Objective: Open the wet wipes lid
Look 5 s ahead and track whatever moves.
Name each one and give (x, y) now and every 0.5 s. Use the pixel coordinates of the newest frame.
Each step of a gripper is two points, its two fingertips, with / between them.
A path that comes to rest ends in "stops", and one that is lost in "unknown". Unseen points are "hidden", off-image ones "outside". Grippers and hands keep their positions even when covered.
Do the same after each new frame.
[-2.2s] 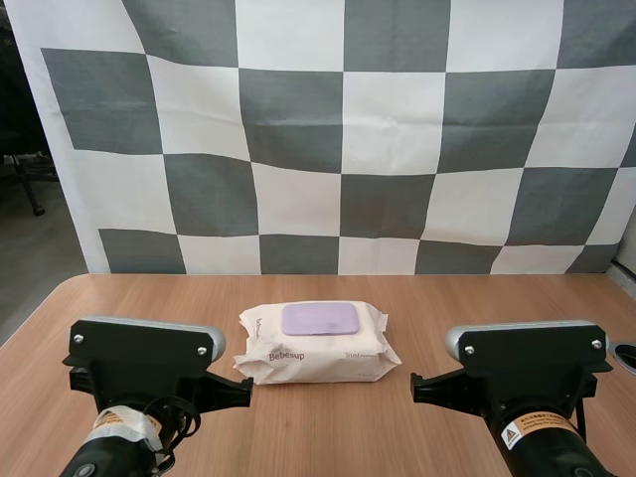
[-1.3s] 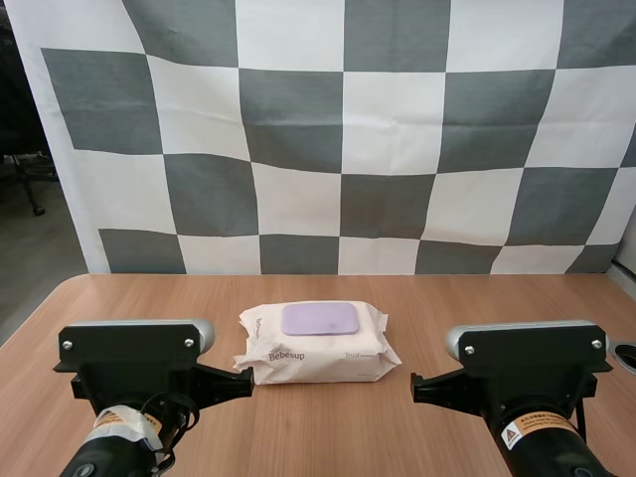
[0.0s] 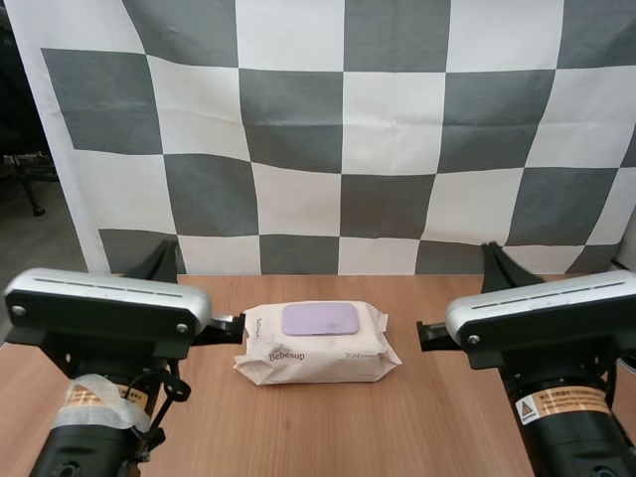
robot's left gripper: (167, 241)/(167, 241) (103, 9)/(103, 9) (138, 61)/(138, 61) (179, 290)/(179, 290) (211, 308)/(211, 308) (218, 350)/(218, 350) (238, 321)/(241, 322) (251, 343)/(259, 351) (244, 332)/(262, 347) (265, 351)/(282, 366) (261, 338)/(279, 351)
robot's right gripper: (497, 242)/(497, 242) (575, 36)/(575, 36) (526, 23)/(526, 23) (441, 237)/(441, 237) (419, 240)/(419, 240) (426, 242)/(426, 242) (424, 252)/(424, 252) (424, 253)/(424, 253) (421, 263)/(421, 263) stops

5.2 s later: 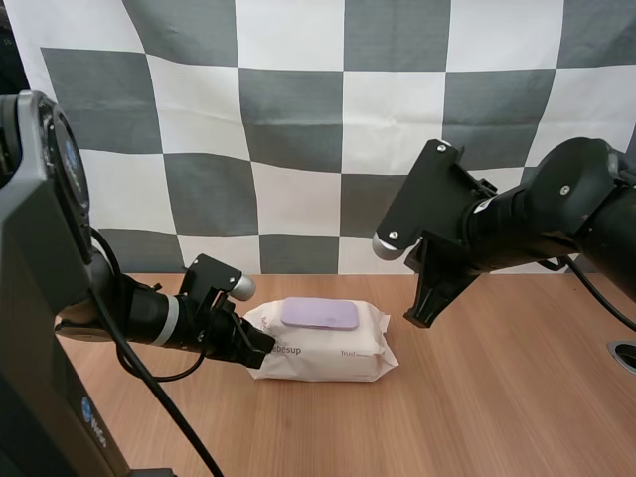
wet wipes pack: (319, 341) (328, 343) (333, 347) (332, 352) (331, 354) (331, 355) (330, 355) (330, 354) (328, 352) (326, 350) (324, 348)
purple wipes lid: (320, 313) (326, 315) (329, 318) (326, 321) (325, 323) (325, 324) (324, 325) (323, 325) (320, 320) (318, 309) (315, 298)
robot's left gripper: (268, 343)/(272, 346) (290, 352)/(290, 352) (290, 354)/(290, 354) (288, 365)/(288, 365) (287, 368)/(288, 368) (287, 368)/(288, 368) (287, 371)/(287, 371) (287, 371)/(287, 371) (287, 372)/(287, 372) stops
robot's right gripper: (416, 262)/(416, 262) (391, 285)/(391, 285) (381, 333)/(381, 333) (356, 339)/(359, 326) (346, 337)/(350, 322) (342, 343)/(347, 320) (338, 340)/(342, 317) (339, 348)/(343, 327) (341, 337)/(343, 331) (344, 317)/(345, 315) (332, 282)/(332, 282)

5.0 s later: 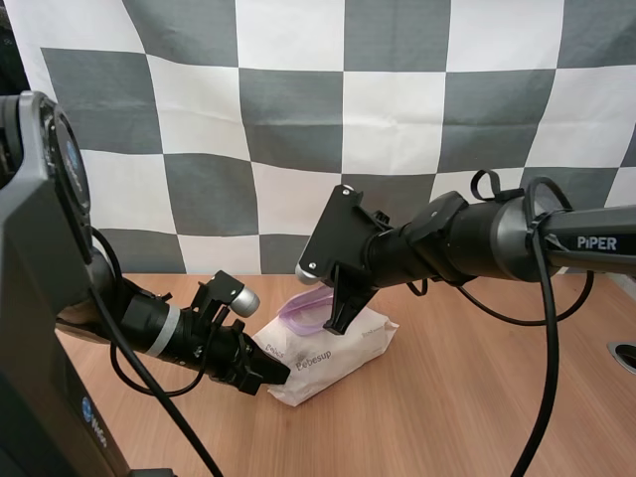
purple wipes lid: (315, 298) (318, 315) (318, 314) (318, 314) (317, 315) (311, 313) (307, 309) (299, 291) (292, 286) (282, 287) (281, 291)
robot's right gripper: (332, 282)/(332, 282) (330, 266)/(330, 266) (334, 269)/(334, 269) (371, 371)/(371, 371) (351, 338)/(351, 338) (333, 319)/(333, 319) (334, 302)/(334, 302) (323, 277)/(323, 277) (316, 276)/(316, 276) (311, 275)/(311, 275) (308, 267)/(308, 267)

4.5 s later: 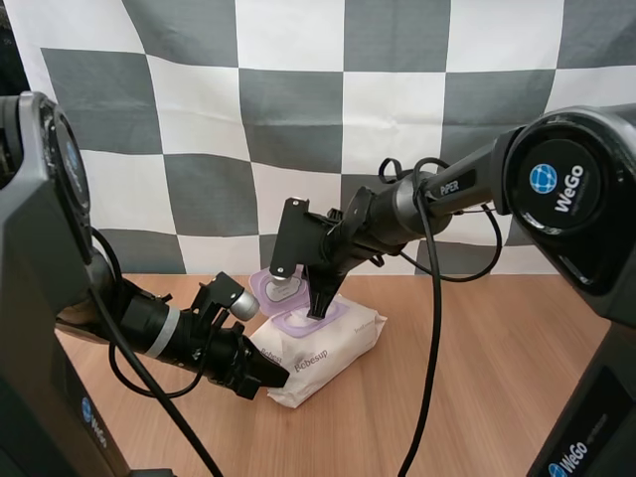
robot's left gripper: (285, 380)/(285, 380) (285, 380)/(285, 380) (257, 300)/(273, 310) (239, 233)/(254, 239) (183, 201)/(183, 201) (178, 248)/(178, 248) (182, 322)/(182, 322) (198, 323)/(198, 323) (214, 304)/(214, 304) (221, 307)/(221, 307) (234, 327)/(234, 327)
robot's right gripper: (311, 275)/(311, 275) (308, 267)/(308, 267) (320, 204)/(328, 193) (413, 170)/(415, 168) (475, 194)/(475, 194) (486, 245)/(487, 245) (457, 314)/(471, 309) (458, 322)/(472, 318) (456, 333)/(470, 329) (453, 332)/(467, 329) (439, 339)/(452, 340)

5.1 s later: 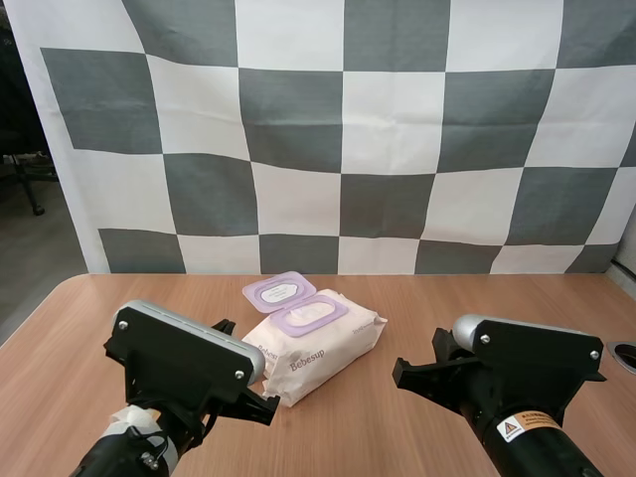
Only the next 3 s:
robot's left gripper: (231, 330)/(231, 330) (206, 338)/(206, 338) (182, 318)/(182, 318) (185, 320)/(185, 320) (187, 339)/(187, 339) stops
robot's right gripper: (443, 338)/(456, 340) (465, 340)/(479, 339) (471, 340)/(473, 340) stops

